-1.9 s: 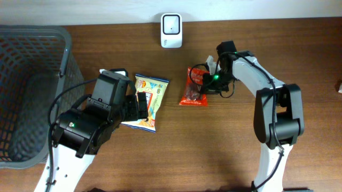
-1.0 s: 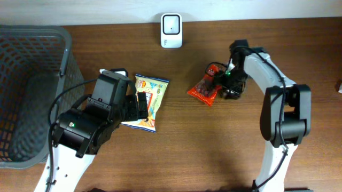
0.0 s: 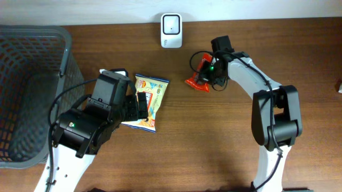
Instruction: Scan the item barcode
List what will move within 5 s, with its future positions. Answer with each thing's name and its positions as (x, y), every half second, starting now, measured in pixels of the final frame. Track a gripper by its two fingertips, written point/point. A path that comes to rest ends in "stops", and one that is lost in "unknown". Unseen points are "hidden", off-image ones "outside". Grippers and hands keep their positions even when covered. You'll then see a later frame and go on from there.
red snack packet: (201, 74) (174, 11) (256, 19) (298, 35) (312, 57) (327, 78) (332, 87) stops
yellow snack bag: (146, 102) (146, 102) (146, 102) (146, 102) (146, 102) (146, 102) (180, 101) (229, 99) (224, 98) (198, 95) (190, 97)
robot's right gripper: (203, 77)/(203, 78) (176, 14)/(176, 14) (207, 19)/(207, 19) outside (257, 54)/(272, 65) (152, 86)/(170, 92) (157, 100)/(157, 100) (219, 77)/(219, 77) (216, 93)/(230, 90) (170, 75)/(170, 75) (213, 82)/(216, 83)

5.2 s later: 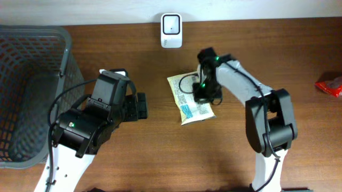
yellow snack bag: (191, 98) (190, 104) (189, 105) (194, 105) (191, 105) (222, 87) (238, 80) (213, 104) (209, 102) (200, 87) (199, 59)
robot's right gripper: (200, 102)/(200, 102) (194, 105)/(198, 105) (200, 91)/(212, 92) (210, 85)/(234, 87) (194, 98)/(208, 106) (252, 85)/(252, 85) (248, 86)/(248, 86) (195, 86)/(219, 84) (208, 100)/(218, 101) (207, 90)/(226, 98) (208, 84)/(208, 85)

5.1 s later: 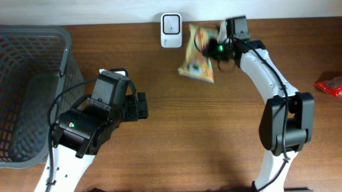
yellow snack bag: (199, 54) (170, 30) (170, 22) (159, 17) (177, 29) (174, 35) (167, 35) (216, 28) (292, 34) (315, 67) (315, 67)
robot's right gripper: (203, 51)/(203, 51) (176, 28)/(176, 29) (177, 20)/(177, 20) (168, 9)/(168, 9) (184, 30)/(184, 30) (172, 31)/(172, 31) outside (177, 30)/(177, 30) outside (327, 53)/outside (250, 113)/(279, 119)

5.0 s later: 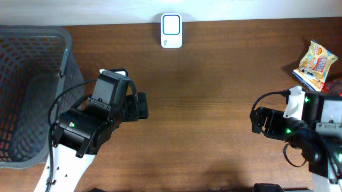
robot's left gripper: (113, 103)/(144, 101) (113, 103)/(144, 101) (113, 103)/(144, 101) (113, 103)/(144, 101) (113, 103)/(144, 100) (113, 103)/(144, 100) (116, 101)/(143, 116) (95, 118)/(125, 125) (107, 118)/(134, 129) (108, 118)/(135, 128) (82, 123)/(111, 120)
robot's right gripper: (250, 113)/(279, 119) (233, 123)/(258, 120) (231, 117)/(257, 111) (237, 117)/(266, 114) (241, 116)/(269, 114) stops

